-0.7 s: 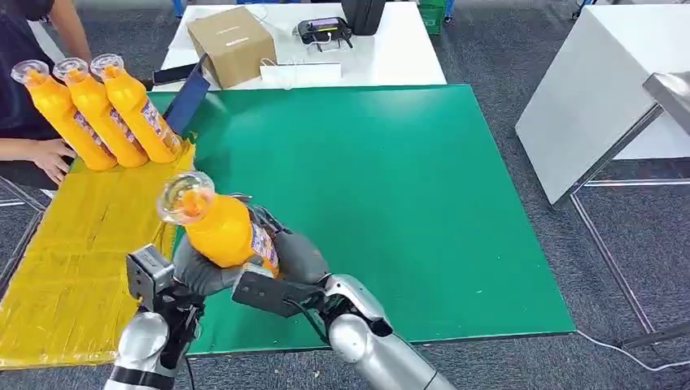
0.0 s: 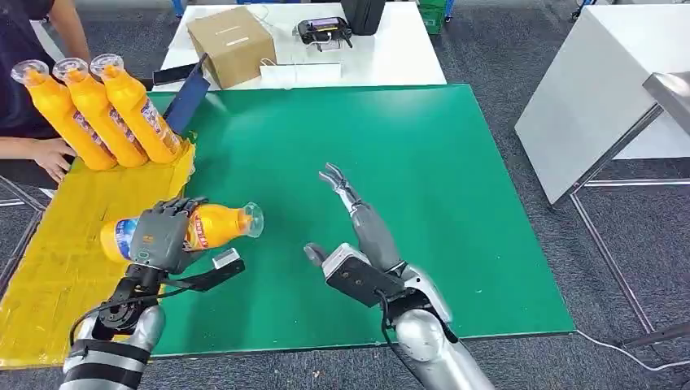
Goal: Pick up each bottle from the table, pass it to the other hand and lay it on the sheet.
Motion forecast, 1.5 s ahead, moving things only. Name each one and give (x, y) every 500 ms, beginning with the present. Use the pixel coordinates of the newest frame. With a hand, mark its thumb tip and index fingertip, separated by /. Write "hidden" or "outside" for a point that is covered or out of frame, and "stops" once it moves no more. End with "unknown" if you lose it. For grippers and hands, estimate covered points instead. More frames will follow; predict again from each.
orange juice bottle: (178, 231) (149, 249) stops
left robot hand: (198, 252)/(206, 200) (174, 267)/(182, 221) (172, 276)/(179, 219) (153, 261)/(163, 184)
right robot hand: (308, 249)/(320, 173) (332, 238)/(324, 169) (335, 235)/(323, 166) (353, 254)/(352, 168)

